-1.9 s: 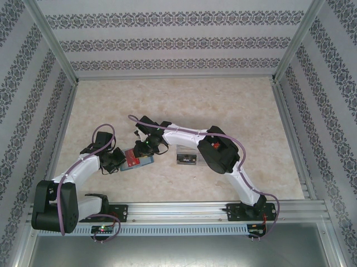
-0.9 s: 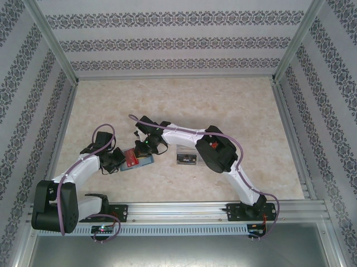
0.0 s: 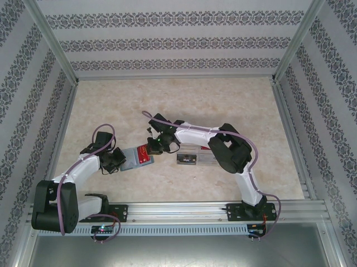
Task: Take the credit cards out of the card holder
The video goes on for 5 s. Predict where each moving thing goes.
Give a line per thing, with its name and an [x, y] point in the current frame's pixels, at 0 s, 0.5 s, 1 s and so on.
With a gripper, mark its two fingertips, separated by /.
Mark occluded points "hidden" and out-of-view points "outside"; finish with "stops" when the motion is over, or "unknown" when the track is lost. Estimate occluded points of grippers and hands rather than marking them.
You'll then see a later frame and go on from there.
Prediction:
red credit card: [143, 154] [155, 142] hidden hidden hidden [210, 146] [210, 146] [210, 146] [210, 146] [210, 146] hidden
robot's left gripper: [123, 162]/[123, 162] [123, 163]/[124, 162] [118, 156]/[130, 146] [117, 154]/[131, 144] [118, 154]/[131, 143] [118, 154]/[131, 143] [118, 155]/[131, 144] [119, 158]/[131, 149] [123, 160]/[132, 152] stops
robot's right gripper: [149, 154]/[149, 154] [158, 143]/[159, 143] [190, 145]/[190, 144] [211, 147]/[211, 147] [214, 145]/[214, 145] [213, 146]/[213, 140] [213, 136]/[215, 129] [177, 129]/[177, 128] [158, 145]/[158, 145] [154, 153]/[154, 153] [153, 155]/[154, 155]

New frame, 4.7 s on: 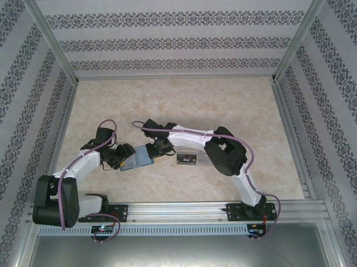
robot's left gripper: [125, 162]/[134, 154] [129, 159]/[138, 151] [135, 154]/[143, 146] [132, 148]/[140, 141] [119, 156]/[129, 149] [120, 160]/[129, 153] [126, 158]/[135, 150] [123, 158]/[134, 149] [116, 159]/[128, 150] [119, 160]/[130, 151] [122, 159]/[133, 150]
robot's right gripper: [154, 155]/[154, 155] [153, 155]/[154, 155] [151, 157]/[152, 157] [151, 157]/[152, 157] [151, 157]/[152, 157] [150, 156]/[151, 156] [151, 157]/[152, 157] [150, 156]/[152, 155] [139, 143]/[142, 143] [138, 143]/[142, 143] [144, 152]/[147, 152]

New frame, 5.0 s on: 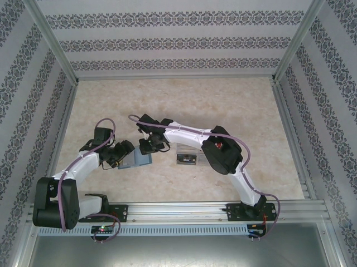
robot's left gripper: [122, 159]/[132, 150] [125, 158]/[137, 146] [123, 158]/[136, 146] [119, 159]/[128, 151] [122, 163]/[126, 158] [122, 163]/[126, 159] stops
robot's right gripper: [144, 152]/[147, 152] [145, 154]/[149, 153] [146, 153]/[150, 153] [141, 144]/[145, 143] [134, 150]/[138, 149] [135, 155]/[138, 155] [135, 156]/[137, 157] [139, 156]/[140, 157] stops

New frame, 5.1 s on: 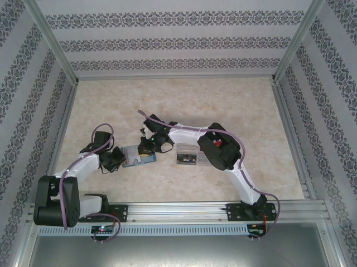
white credit card: [134, 155] [138, 153] [141, 153] [144, 151] [147, 149] [163, 142] [179, 136] hidden hidden hidden [210, 159]
robot's left gripper: [124, 161]/[124, 161] [124, 161]/[124, 161] [124, 161]/[124, 161] [124, 161]/[124, 161] [124, 161]/[124, 161] [120, 161]/[126, 156] [118, 152]/[127, 145] [116, 153]/[130, 142] stops
robot's right gripper: [140, 154]/[141, 154] [144, 153]/[144, 153] [147, 153]/[147, 153] [149, 153]/[149, 153] [152, 148]/[152, 148] [155, 135]/[155, 135] [184, 137]/[184, 137] [209, 155]/[209, 155] [210, 156]/[210, 155] [210, 159]/[211, 154] [202, 139]/[203, 139]

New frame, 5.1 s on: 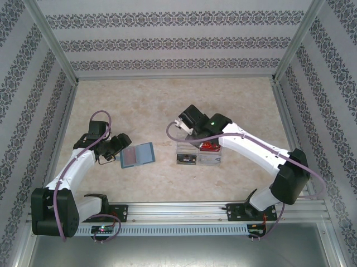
robot's left gripper: [117, 151]/[129, 143] [123, 152]/[126, 149] [125, 155]/[127, 153] [123, 156]/[126, 154] [125, 157]/[129, 154] [129, 156]/[135, 151] [134, 153]/[140, 148] [122, 155]/[129, 150] [123, 159]/[130, 154] [125, 159]/[132, 154] [126, 158]/[138, 148]
robot's right gripper: [196, 134]/[196, 133] [161, 141]/[161, 141] [152, 148]/[152, 148] [153, 152]/[153, 152] stops

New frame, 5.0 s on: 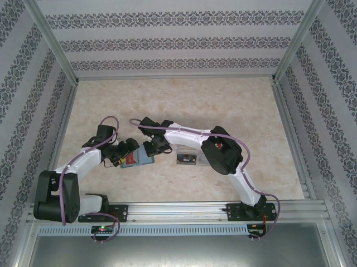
robot's left gripper: [126, 158]/[138, 148] [126, 156]/[139, 145] [133, 153]/[143, 142] [143, 149]/[151, 141] [140, 148]/[149, 139] [123, 150]/[126, 148] [125, 158]/[125, 158] stops
robot's right gripper: [152, 153]/[153, 153] [152, 153]/[153, 153] [153, 153]/[154, 153] [161, 150]/[161, 150] [160, 148]/[160, 148] [148, 146]/[149, 146] [139, 152]/[140, 152] [137, 154]/[139, 154] [137, 156]/[139, 156] [140, 155]/[140, 155] [141, 155]/[143, 155]

